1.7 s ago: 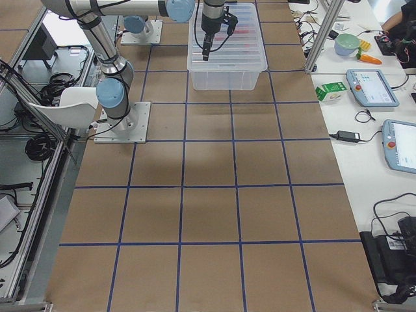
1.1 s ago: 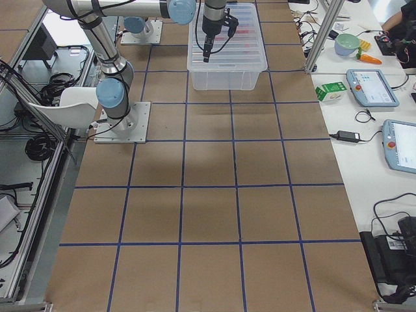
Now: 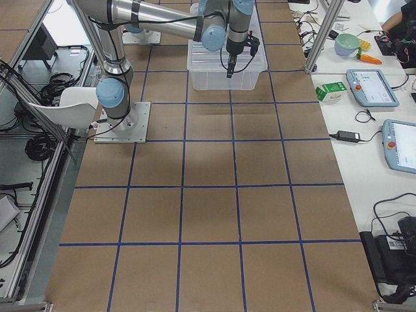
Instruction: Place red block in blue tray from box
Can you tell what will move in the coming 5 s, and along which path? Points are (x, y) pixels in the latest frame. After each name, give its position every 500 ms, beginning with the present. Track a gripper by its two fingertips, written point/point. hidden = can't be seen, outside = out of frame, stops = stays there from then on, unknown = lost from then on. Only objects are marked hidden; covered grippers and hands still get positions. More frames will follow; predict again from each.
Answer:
clear plastic box lid: (226, 36) (226, 36) (226, 36) (226, 36) (226, 37) (226, 39) (226, 42) (226, 46) (227, 51) (227, 54) (227, 57)
robot's right gripper: (231, 64)/(229, 77) (230, 65)/(229, 77) (230, 67)/(228, 79) (230, 67)/(228, 79) (230, 69)/(229, 81) (231, 70)/(231, 83) (233, 76)/(232, 89) (234, 83)/(234, 96) (236, 88)/(236, 101) (236, 91)/(237, 104) (236, 94)/(237, 107)

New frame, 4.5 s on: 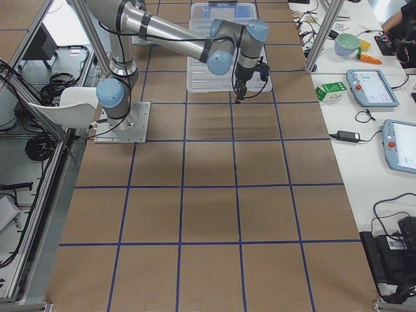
robot's left gripper: outside outside outside outside outside/(217, 7) (217, 8)/(216, 16) (217, 13)/(216, 21) (218, 18)/(217, 25) (218, 18)/(218, 26) (216, 22)/(217, 29) (216, 25)/(218, 32)
robot's right gripper: (236, 90)/(237, 103) (236, 93)/(237, 106) (236, 97)/(238, 110) (236, 99)/(238, 113) (236, 100)/(238, 113) (236, 99)/(238, 112) (239, 92)/(241, 106) (233, 75)/(235, 89) (225, 64)/(227, 78) (223, 68)/(224, 82) (222, 70)/(223, 84)

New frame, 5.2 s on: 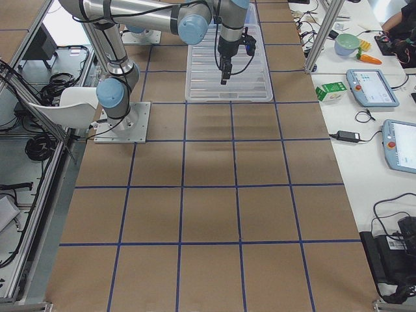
robot's left gripper: (216, 26)/(219, 33) (217, 29)/(220, 36) (217, 33)/(220, 39) (219, 35)/(220, 38) (221, 21)/(223, 24) outside/(222, 2) outside (225, 3)/(224, 4) (224, 11)/(223, 13) (225, 8)/(224, 11) outside
robot's right gripper: (221, 70)/(223, 84) (221, 72)/(223, 85) (222, 72)/(223, 85) (222, 72)/(223, 86) (222, 72)/(223, 86) (222, 72)/(223, 86) (222, 73)/(223, 86) (224, 85)/(225, 100) (230, 98)/(232, 113) (229, 102)/(231, 117) (228, 103)/(230, 119)

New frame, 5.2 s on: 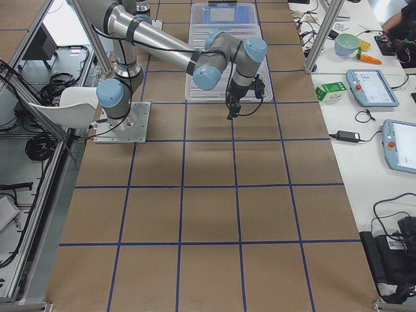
clear plastic box lid: (228, 62) (228, 60) (228, 58) (228, 55) (227, 50) (226, 45) (226, 41) (226, 39) stops
robot's right gripper: (228, 104)/(229, 119) (228, 103)/(228, 118) (228, 101)/(228, 116) (229, 96)/(229, 110) (229, 89)/(229, 103) (229, 82)/(227, 95) (229, 77)/(226, 89) (228, 74)/(225, 86) (229, 73)/(226, 85) (236, 65)/(233, 77) (226, 45)/(223, 58)

